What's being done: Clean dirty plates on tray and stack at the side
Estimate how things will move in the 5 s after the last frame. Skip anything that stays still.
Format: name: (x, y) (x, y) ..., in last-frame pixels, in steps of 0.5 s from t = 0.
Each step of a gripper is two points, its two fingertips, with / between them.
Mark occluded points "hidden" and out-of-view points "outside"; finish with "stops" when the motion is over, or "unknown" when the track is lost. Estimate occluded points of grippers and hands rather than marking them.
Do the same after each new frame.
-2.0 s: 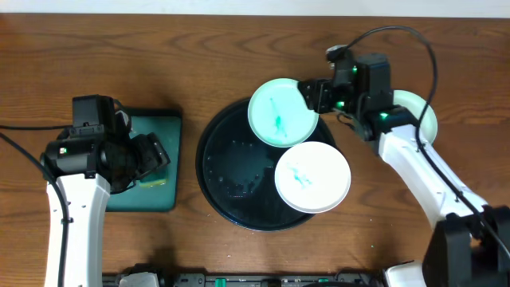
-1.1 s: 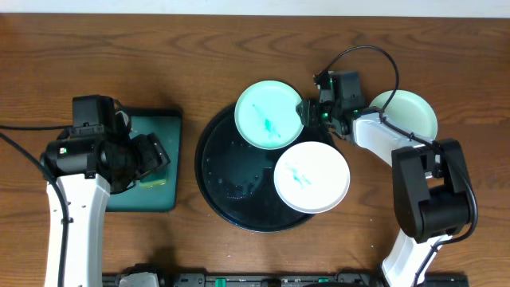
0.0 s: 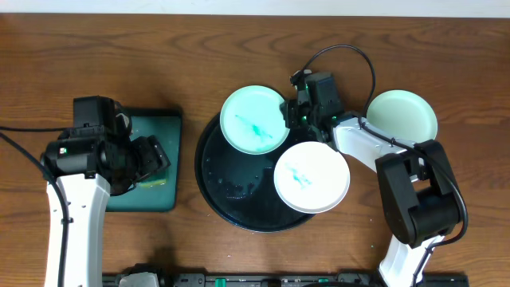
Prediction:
mint green plate: (255, 120) (255, 120) (252, 126) (253, 132) (258, 134) stops
white stained plate: (312, 177) (312, 177) (310, 179) (307, 184) (303, 190) (303, 190) (303, 190) (303, 192) stops
green and yellow sponge: (152, 174) (152, 174) (152, 174) (152, 174) (152, 174) (153, 173) (152, 169) (149, 157) (146, 146) (144, 142) (150, 157)
robot's left gripper: (136, 176)/(165, 158) (136, 176)/(165, 158) (136, 176)/(165, 158) (136, 176)/(165, 158) (134, 167)/(150, 158) (140, 165)/(155, 156) (151, 161)/(153, 161) (153, 146)/(154, 145) (146, 127)/(148, 127) (139, 127)/(141, 126) (137, 152)/(139, 151)
robot's right gripper: (281, 107)/(288, 106) (279, 109)/(285, 109) (279, 113)/(279, 113) (287, 133)/(287, 133) (292, 131)/(292, 131) stops

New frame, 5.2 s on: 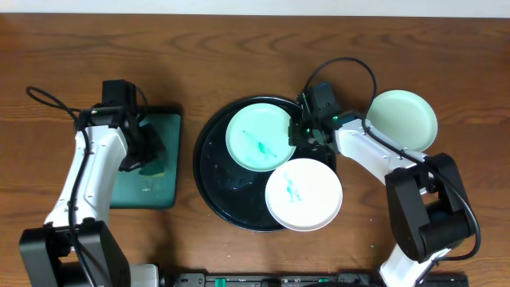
mint green plate: (261, 137) (260, 138) (245, 151) (239, 155) (241, 158) (233, 156) (231, 156) (238, 157) (244, 157) stops
green and yellow sponge: (152, 164) (182, 167) (218, 157) (233, 166) (259, 171) (235, 169) (211, 171) (231, 172) (248, 173) (256, 173) (227, 173)
robot's left gripper: (147, 157)/(149, 156) (179, 157)/(181, 156) (218, 144)/(220, 144) (228, 157)/(230, 157) (262, 163)/(263, 162) (229, 161)/(230, 161) (200, 164)/(201, 163) (222, 164)/(224, 164) (253, 166)/(255, 166) (263, 165)/(264, 165) (212, 155)/(213, 154)
robot's right gripper: (294, 134)/(294, 134) (292, 135)/(292, 135) (273, 144)/(273, 144) (272, 146)/(272, 146) (273, 145)/(273, 145) (269, 148)/(269, 148) (267, 149)/(267, 149) (270, 148)/(270, 148) (276, 146)/(276, 146) stops

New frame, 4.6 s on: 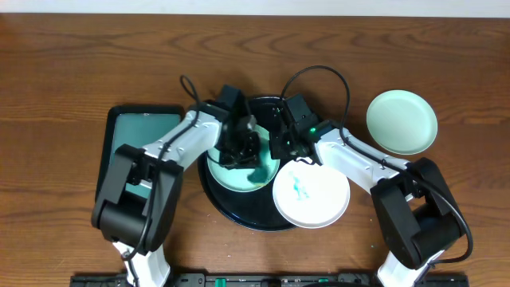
mint green plate: (243, 158) (242, 158) (241, 158) (241, 158) (242, 158) (241, 156) (237, 148) (246, 138) (261, 126) (270, 122) (277, 116)
green and yellow sponge: (258, 173) (220, 173) (181, 173) (151, 173) stops
robot's left gripper: (258, 165)/(260, 165) (194, 153)/(196, 152) (139, 156)/(141, 155) (134, 169)/(153, 157) (133, 172)/(157, 158) (134, 173)/(160, 157) stops
robot's right gripper: (276, 146)/(276, 146) (274, 147)/(274, 147) (274, 147)/(274, 147) (272, 147)/(275, 147) (259, 142)/(279, 140) (269, 144)/(269, 144) (268, 145)/(268, 145) (289, 140)/(289, 140) (293, 119)/(293, 119) (303, 118)/(303, 118) (295, 97)/(295, 97)

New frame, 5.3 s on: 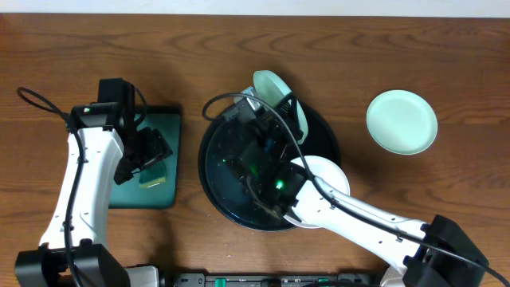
mint green plate: (280, 108) (282, 111) (281, 117) (266, 134) (306, 120) (380, 92) (392, 102) (399, 108) (406, 117) stops
robot's right gripper: (293, 96)/(293, 96) (291, 100)/(291, 100) (289, 100)/(289, 100) (285, 118)/(285, 118) (318, 108)/(318, 108) (415, 111)/(415, 111) (413, 129)/(413, 129) (429, 129)/(429, 129) (436, 144)/(436, 144) (425, 130)/(433, 141) (367, 104)/(381, 109)

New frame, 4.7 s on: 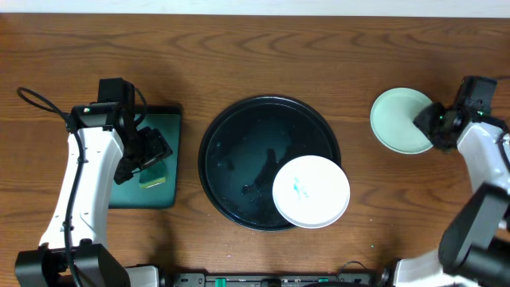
white stained plate: (311, 191) (311, 191) (311, 191) (311, 191) (311, 191) (311, 191) (303, 189) (295, 186) (290, 184) (284, 169) (277, 156)
robot's right gripper: (416, 116)/(427, 127) (333, 120)/(345, 122) (315, 154)/(332, 155) (321, 176)/(337, 178) (341, 191)/(354, 194) (338, 192)/(355, 199) (330, 186)/(347, 193) (329, 172)/(329, 172) (319, 169)/(330, 173) (317, 172)/(317, 172) (311, 157)/(311, 157)

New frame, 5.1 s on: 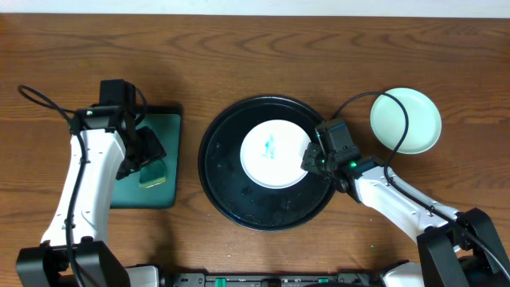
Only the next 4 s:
green and yellow sponge: (152, 174) (152, 174) (152, 174) (152, 175) (152, 175) (152, 174) (150, 166) (130, 136) (117, 119)
robot's left gripper: (130, 169)/(154, 156) (140, 167)/(157, 157) (147, 168)/(156, 163) (139, 164)/(154, 156) (135, 163)/(150, 155) (141, 163)/(149, 158) (146, 160)/(148, 159) (127, 137)/(129, 136) (120, 135)/(122, 134)

